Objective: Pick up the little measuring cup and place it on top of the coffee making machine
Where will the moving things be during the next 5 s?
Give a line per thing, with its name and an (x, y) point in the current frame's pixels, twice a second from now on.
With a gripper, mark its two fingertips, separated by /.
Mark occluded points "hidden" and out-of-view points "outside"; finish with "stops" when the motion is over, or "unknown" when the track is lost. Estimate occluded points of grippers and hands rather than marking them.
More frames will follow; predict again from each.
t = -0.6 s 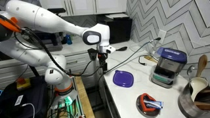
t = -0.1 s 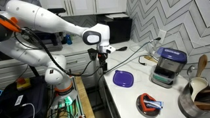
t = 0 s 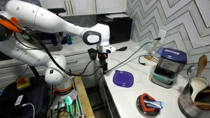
gripper: (105, 74)/(102, 68) (115, 80)/(115, 72) (120, 91)/(123, 79) (124, 111)/(125, 94) outside/(133, 117) outside/(135, 116) outside/(137, 117) outside outside outside outside

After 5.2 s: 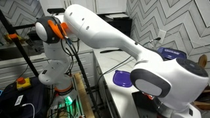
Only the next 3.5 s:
small translucent measuring cup: hidden (159, 95) (157, 84) (165, 53) (171, 49) (173, 47) (172, 50) (173, 52)
gripper: outside (154, 87)/(153, 86) (153, 79)/(153, 78) (163, 48)/(162, 48) (168, 41)/(167, 41) (171, 44)/(170, 44) (172, 47)/(171, 47) (176, 48)/(170, 45)

